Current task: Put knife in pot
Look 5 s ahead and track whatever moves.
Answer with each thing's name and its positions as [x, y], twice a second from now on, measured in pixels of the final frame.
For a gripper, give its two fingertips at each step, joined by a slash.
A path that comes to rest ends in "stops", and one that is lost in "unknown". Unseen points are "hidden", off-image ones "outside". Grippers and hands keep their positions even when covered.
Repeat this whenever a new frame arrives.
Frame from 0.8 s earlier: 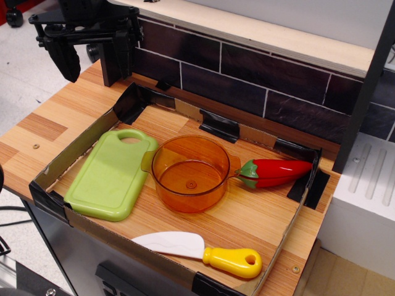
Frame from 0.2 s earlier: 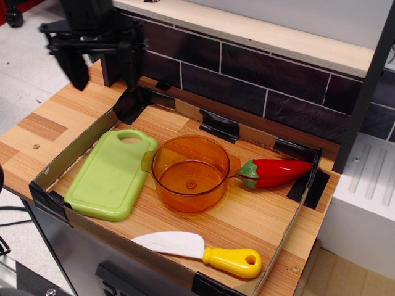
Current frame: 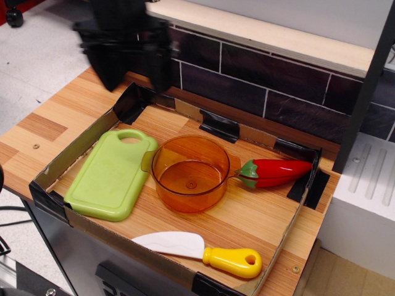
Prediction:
toy knife with yellow handle: [200, 252] [200, 252] [200, 252] [200, 252] [200, 252] [200, 251] [201, 250] [204, 250] [206, 231] [193, 178] [157, 158]
black robot gripper: [110, 90]/[162, 92] [183, 125]/[221, 145] [244, 160]/[261, 193] [252, 175]/[255, 213] [257, 199]/[245, 241] [248, 231]/[238, 263] [244, 250]/[238, 276] [246, 252]/[246, 275] [251, 230]/[258, 249] [239, 163]/[254, 180] [193, 138]/[212, 154]

